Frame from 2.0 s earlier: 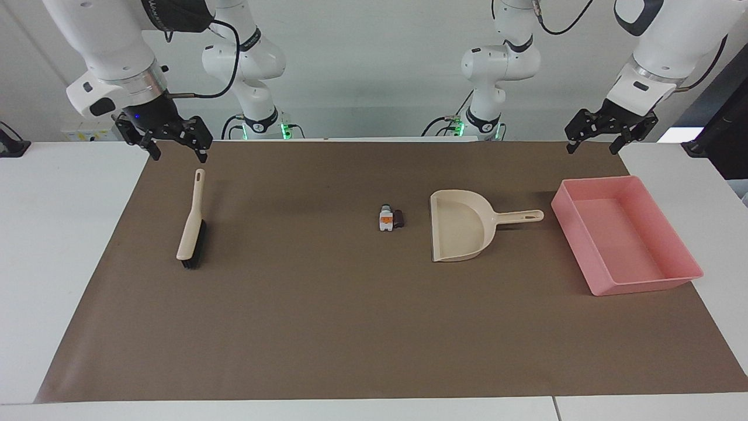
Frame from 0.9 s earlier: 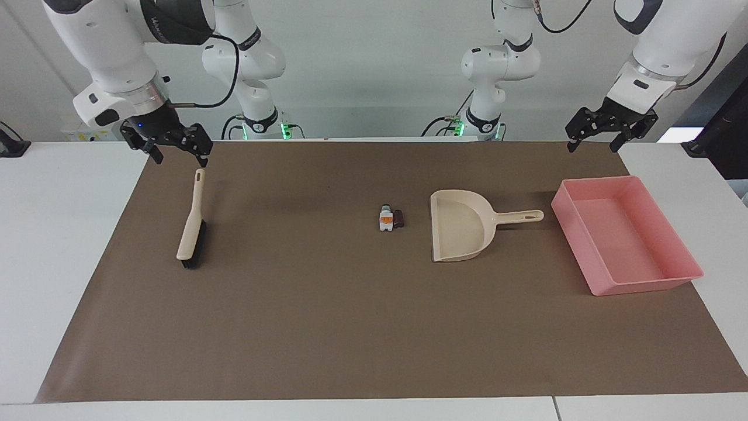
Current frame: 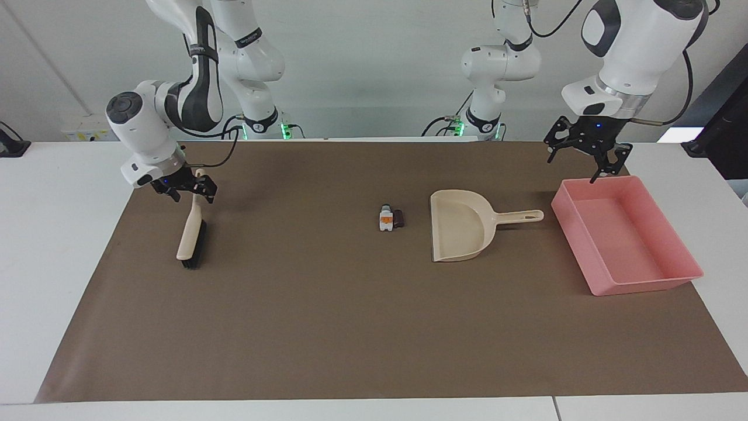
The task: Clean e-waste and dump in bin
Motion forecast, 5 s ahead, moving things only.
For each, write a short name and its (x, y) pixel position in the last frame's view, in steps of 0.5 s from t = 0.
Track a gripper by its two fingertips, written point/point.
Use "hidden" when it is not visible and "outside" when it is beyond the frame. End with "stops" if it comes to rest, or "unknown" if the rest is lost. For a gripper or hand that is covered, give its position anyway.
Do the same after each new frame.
beige hand brush: (193, 225) (193, 225) (193, 225) (193, 225) (193, 225) (195, 223) (229, 217) (297, 206) (341, 197) (363, 202) (399, 203)
white and orange electrical switch: (386, 219) (386, 219) (386, 219) (386, 219) (386, 219) (386, 219) (386, 219) (386, 219) (386, 219) (386, 219) (412, 215)
small black electronic component: (397, 218) (397, 218) (397, 218) (397, 218) (397, 218) (397, 218) (397, 218) (397, 218) (397, 218) (397, 218) (419, 210)
robot's left gripper: (554, 160)/(593, 179) (534, 171)/(557, 197) (522, 193)/(536, 220) (514, 210)/(524, 236) (510, 213)/(517, 233) (506, 218)/(509, 227) (516, 216)/(519, 225) (507, 214)/(510, 223) (495, 213)/(497, 222) stops
robot's right gripper: (179, 200)/(210, 201) (182, 200)/(212, 202) (187, 202)/(212, 203) (189, 202)/(210, 203) (191, 203)/(209, 204) (197, 202)/(205, 203) (212, 196)/(221, 196) (289, 182)/(297, 181) (334, 170)/(342, 170) (350, 178)/(357, 177) (386, 184)/(393, 182)

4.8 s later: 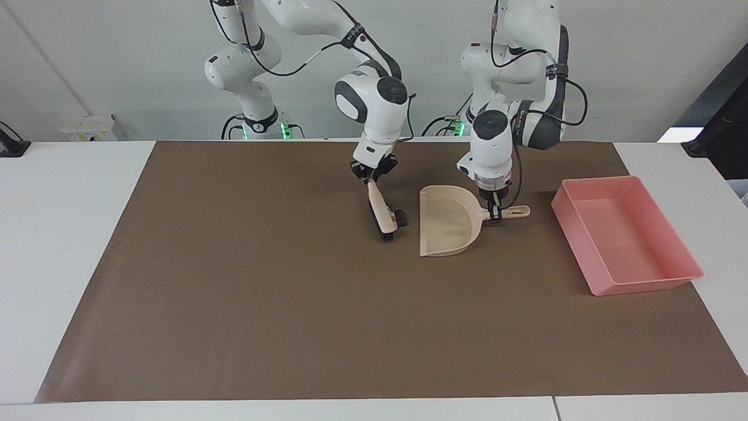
beige hand brush: (380, 206) (419, 200) (433, 193) (415, 187) (344, 200) (260, 225) (199, 236) (194, 234) stops
beige dustpan: (455, 219) (455, 219) (458, 218) (462, 218) (483, 215) (535, 208) (596, 200) (646, 202) (678, 202) (691, 202) (707, 195)
white and orange electrical switch: (390, 219) (435, 212) (450, 211) (455, 211) (474, 207) (525, 200) (584, 191) (633, 193) (667, 191) (650, 204) (603, 234)
small black electronic component: (400, 218) (440, 201) (453, 197) (457, 197) (476, 194) (522, 186) (576, 177) (623, 180) (657, 179) (640, 194) (587, 216)
robot's left gripper: (495, 212)/(496, 221) (494, 212)/(496, 221) (496, 213)/(498, 222) (502, 214)/(504, 223) (517, 213)/(520, 222) (579, 203)/(584, 213) (636, 186)/(644, 195) (698, 179)/(709, 187) (740, 177)/outside outside outside
robot's right gripper: (368, 184)/(376, 182) (409, 178)/(417, 176) (430, 168)/(438, 166) (414, 158)/(422, 156) (339, 169)/(348, 169) (246, 199)/(255, 199) (198, 211)/(207, 210) (191, 212)/(200, 211) (192, 210)/(204, 210) (169, 210)/(203, 208) (137, 186)/(177, 189)

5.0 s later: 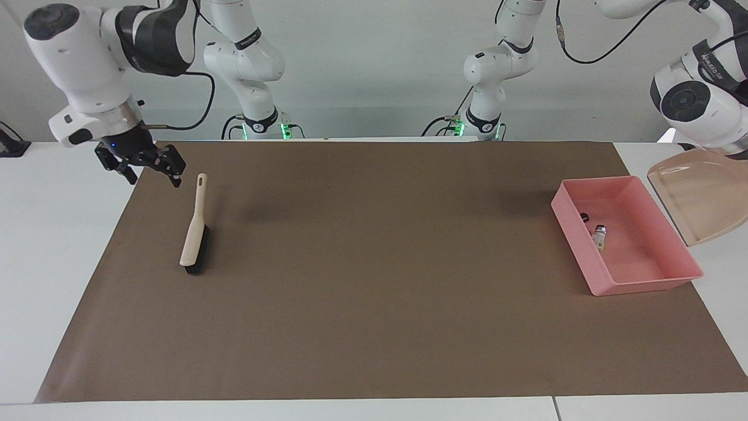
beige dustpan: (708, 194) (722, 188) (700, 183) (623, 198) (530, 209) (472, 220) (459, 225) stops
white and orange electrical switch: (600, 236) (605, 254) stops
robot's left gripper: outside outside outside (687, 174)/(694, 185) (574, 197)/(576, 207) (509, 212)/(510, 221) (499, 219)/(500, 228) (506, 203)/(514, 226) (535, 189)/(566, 204) (545, 190)/(580, 192) (583, 161)/(622, 160)
robot's right gripper: (135, 182)/(176, 185) (130, 160)/(172, 165) (142, 157)/(184, 162) (142, 154)/(184, 159) (146, 152)/(188, 156) (143, 152)/(186, 155) (147, 150)/(191, 152) stops

